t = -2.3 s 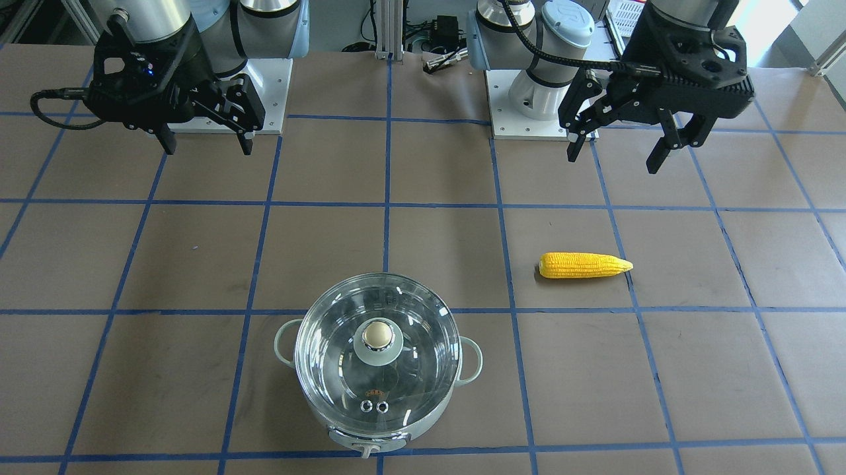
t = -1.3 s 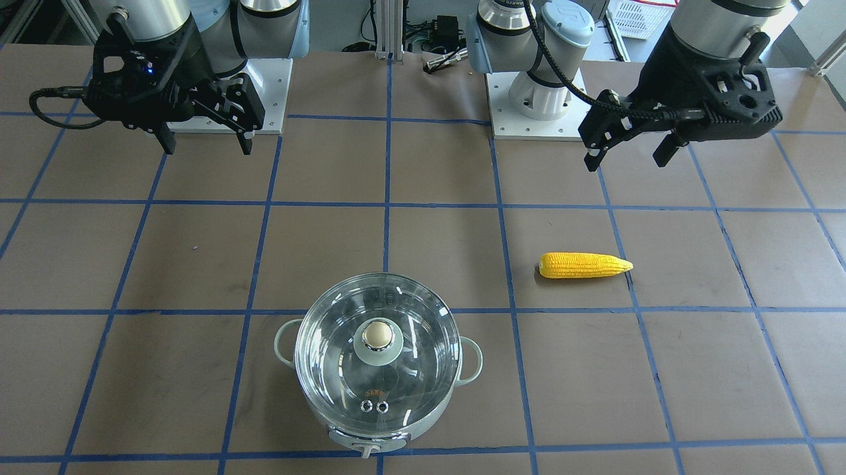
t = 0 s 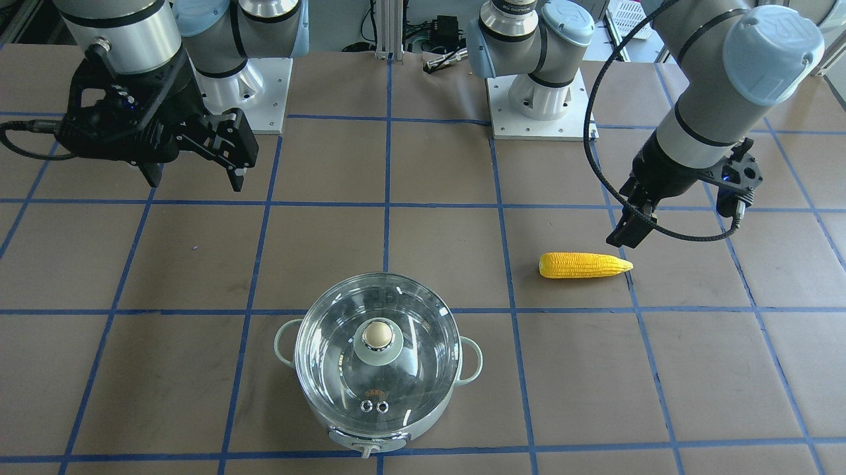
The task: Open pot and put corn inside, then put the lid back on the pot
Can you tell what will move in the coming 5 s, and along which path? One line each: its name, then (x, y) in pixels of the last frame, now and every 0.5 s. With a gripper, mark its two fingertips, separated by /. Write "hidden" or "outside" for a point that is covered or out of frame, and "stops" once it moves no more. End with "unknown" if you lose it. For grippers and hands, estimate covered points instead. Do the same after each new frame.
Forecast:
glass pot lid with knob: (378, 350) (378, 350) (378, 350) (378, 350) (378, 350) (379, 351) (379, 352) (379, 352) (379, 352) (349, 326) (319, 299)
robot's left gripper: (626, 211)/(620, 258) (606, 233)/(604, 278) (597, 262)/(598, 304) (596, 262)/(598, 303) (593, 256)/(598, 297) (579, 254)/(585, 295) (571, 250)/(577, 291) (571, 252)/(576, 290) (571, 263)/(573, 282) (573, 263)/(575, 277) (574, 245)/(577, 260)
robot's right gripper: (275, 236)/(201, 229) (385, 305)/(321, 294) (407, 335)/(346, 325) (406, 341)/(346, 333) (397, 343)/(355, 339) (394, 347)/(361, 343) (400, 347)/(353, 341) (394, 356)/(351, 350) (393, 360)/(352, 354) (391, 359)/(358, 355) (387, 349)/(353, 346)

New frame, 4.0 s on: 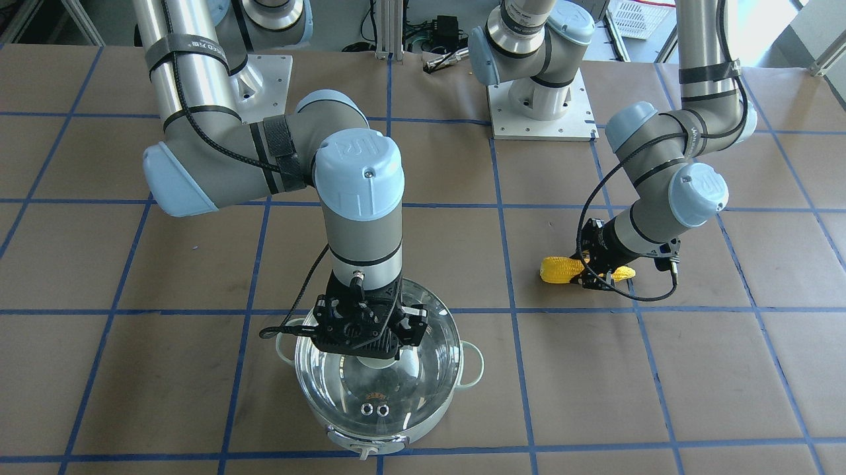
glass pot lid with knob: (379, 352) (349, 326) (319, 300) (286, 265) (229, 168) (214, 163) (207, 162) stops
yellow corn cob: (584, 270) (584, 263) (584, 255) (578, 248) (519, 255) (476, 278) (436, 307) (402, 333) (391, 340) (380, 348) (378, 350)
robot's left gripper: (570, 263)/(573, 282) (573, 263)/(575, 278) (574, 245)/(577, 260) (568, 243)/(571, 259) (506, 248)/(509, 264) (456, 271)/(457, 289) (408, 307)/(407, 326) (385, 329)/(382, 348) (370, 339)/(367, 358) (363, 342)/(361, 361) (362, 341)/(361, 361)
robot's right gripper: (393, 360)/(351, 354) (391, 359)/(358, 355) (388, 349)/(353, 346) (295, 261)/(255, 259) (244, 161)/(206, 160) (225, 158)/(186, 157) stops

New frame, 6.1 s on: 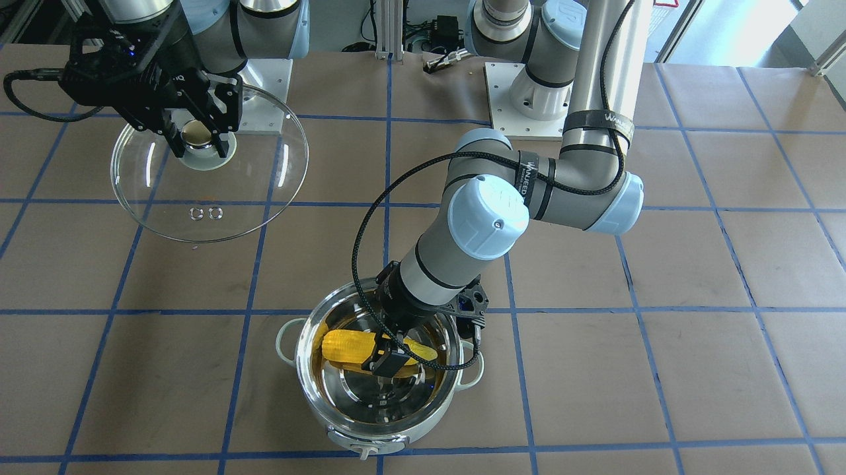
glass pot lid with knob: (209, 161) (243, 206) (277, 251) (308, 285) (339, 311) (369, 336) (379, 344) (379, 343) (378, 347) (376, 352) (374, 357)
robot's left gripper: (370, 315)/(367, 369) (376, 309)/(365, 361) (460, 299)/(434, 341) (632, 239)/(589, 270) (693, 146)/(632, 167) (663, 152)/(599, 163) (639, 175)/(576, 183) (634, 188)/(572, 197) (636, 180)/(572, 188) (627, 176)/(562, 182) (626, 174)/(562, 180)
robot's right gripper: (223, 156)/(184, 155) (221, 167)/(182, 166) (274, 237)/(235, 235) (350, 301)/(313, 298) (395, 330)/(361, 327) (394, 346)/(360, 342) (394, 350)/(361, 345) (394, 350)/(361, 345) (392, 351)/(359, 346) (391, 359)/(357, 354) (386, 364)/(353, 360)

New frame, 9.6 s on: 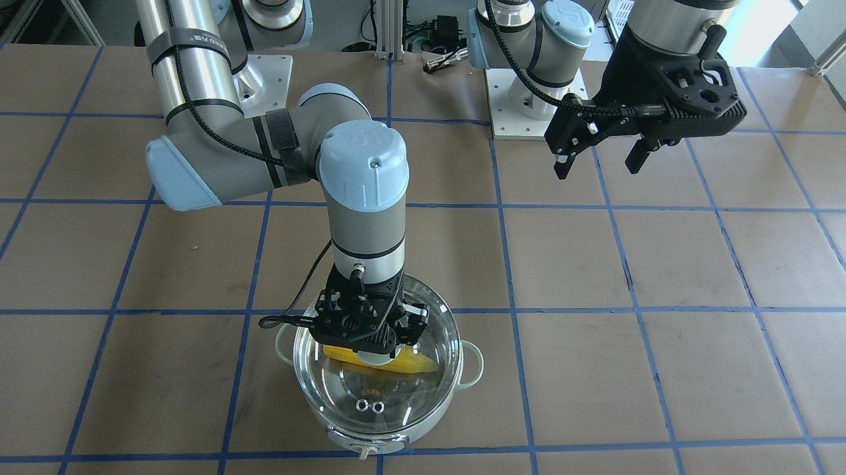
robot's right gripper: (389, 358)/(356, 352) (389, 359)/(356, 353) (389, 360)/(356, 354) (389, 361)/(356, 355) (389, 359)/(355, 354) (397, 338)/(334, 329) (330, 224)/(261, 214) (277, 135)/(209, 127) (266, 132)/(196, 127) (253, 137)/(184, 134) (247, 138)/(177, 133)

